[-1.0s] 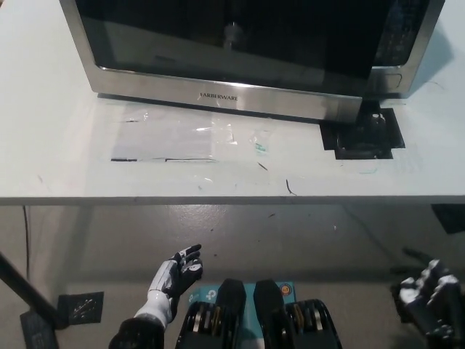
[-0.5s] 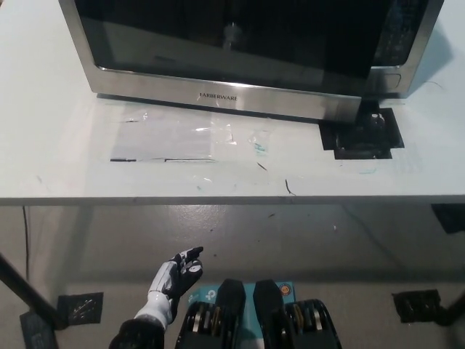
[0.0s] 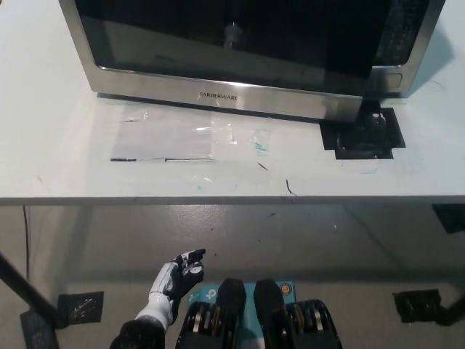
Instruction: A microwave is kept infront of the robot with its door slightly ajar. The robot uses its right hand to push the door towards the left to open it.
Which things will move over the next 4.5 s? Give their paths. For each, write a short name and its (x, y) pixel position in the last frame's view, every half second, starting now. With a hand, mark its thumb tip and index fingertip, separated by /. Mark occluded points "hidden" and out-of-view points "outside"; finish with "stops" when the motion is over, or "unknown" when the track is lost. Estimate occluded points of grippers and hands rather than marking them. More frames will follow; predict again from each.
steel-framed black microwave door: (225, 49) (225, 49) (225, 49) (217, 52) (217, 83) (154, 129) (44, 153) (41, 118) (57, 145) (103, 148)
right black robot hand: outside (442, 23)/(434, 9) (398, 41)/(408, 21) (377, 49)/(385, 27) (344, 106)/(345, 69) (307, 164)/(294, 123) (292, 208)/(275, 173) (358, 253)/(347, 220) (389, 292)/(384, 264) (405, 301)/(403, 277)

